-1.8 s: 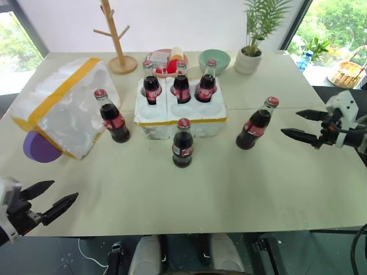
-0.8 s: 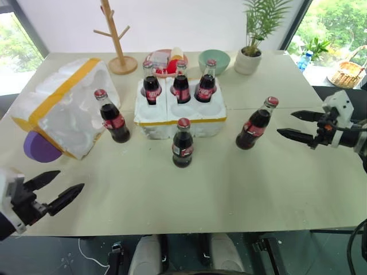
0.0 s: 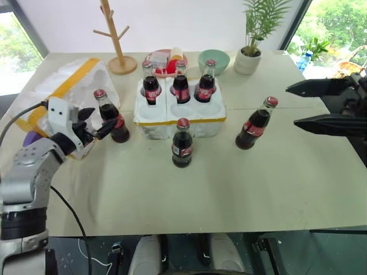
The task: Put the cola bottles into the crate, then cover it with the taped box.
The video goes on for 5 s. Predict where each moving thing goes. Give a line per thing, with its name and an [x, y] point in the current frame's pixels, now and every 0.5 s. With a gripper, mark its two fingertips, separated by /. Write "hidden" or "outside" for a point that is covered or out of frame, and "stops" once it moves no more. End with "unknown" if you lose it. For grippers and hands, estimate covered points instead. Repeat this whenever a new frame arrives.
glass cola bottle: [113, 118] [113, 118] [113, 99] [121, 65] [147, 87] [149, 98] [147, 102] stops
glass cola bottle: [182, 145] [182, 145] [182, 145] [182, 145] [182, 145] [182, 145] [182, 145] [182, 145] [185, 133] [191, 56] [184, 83]
left gripper: [95, 108]/[118, 119] [105, 107]/[127, 118] [115, 90]/[135, 101] [127, 60]/[146, 69] [154, 85]/[167, 96] [141, 76]/[153, 93] [129, 88]/[136, 113] [130, 122]/[134, 150] [131, 119]/[136, 147] [130, 116]/[137, 142] [129, 107]/[139, 131]
right gripper: [285, 90]/[293, 123] [274, 85]/[279, 117] [269, 82]/[270, 113] [267, 81]/[262, 111] [265, 89]/[258, 116] [257, 93]/[250, 123] [233, 110]/[225, 138] [197, 135]/[185, 153] [187, 130]/[174, 145] [188, 61]/[171, 72] [181, 85]/[167, 94]

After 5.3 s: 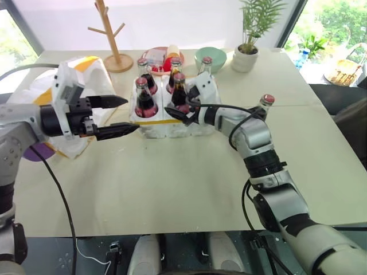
glass cola bottle: [255, 125] [255, 125] [255, 125] [254, 125] [254, 98] [234, 72] [211, 90] [208, 98] stops
left gripper: [128, 101]/[140, 125] [136, 101]/[146, 125] [151, 95]/[156, 119] [160, 99]/[164, 126] [166, 103]/[170, 132] [161, 102]/[166, 129] [137, 99]/[146, 126] [104, 96]/[116, 124] [0, 136]/[12, 148] [23, 139]/[42, 154] [38, 132]/[49, 144]
right gripper: [178, 99]/[164, 108] [204, 119]/[188, 128] [260, 146]/[241, 154] [264, 124]/[242, 130] [252, 93]/[233, 100] [228, 72]/[211, 80] [218, 84]/[203, 96] [235, 81]/[218, 97] [241, 56]/[231, 76] [232, 62]/[227, 91] [237, 62]/[230, 91]

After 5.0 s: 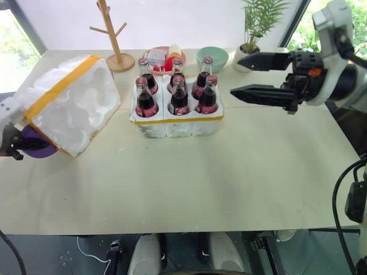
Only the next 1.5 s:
white foam box with yellow tape: [67, 105] [74, 48] [155, 17] [185, 55]
left gripper: [38, 132]/[49, 144] [46, 82]/[55, 89] [103, 25]/[104, 34] [127, 44]/[127, 53]
right gripper: [237, 62]/[230, 91] [251, 65]/[241, 91] [262, 72]/[250, 95] [263, 78]/[249, 99]

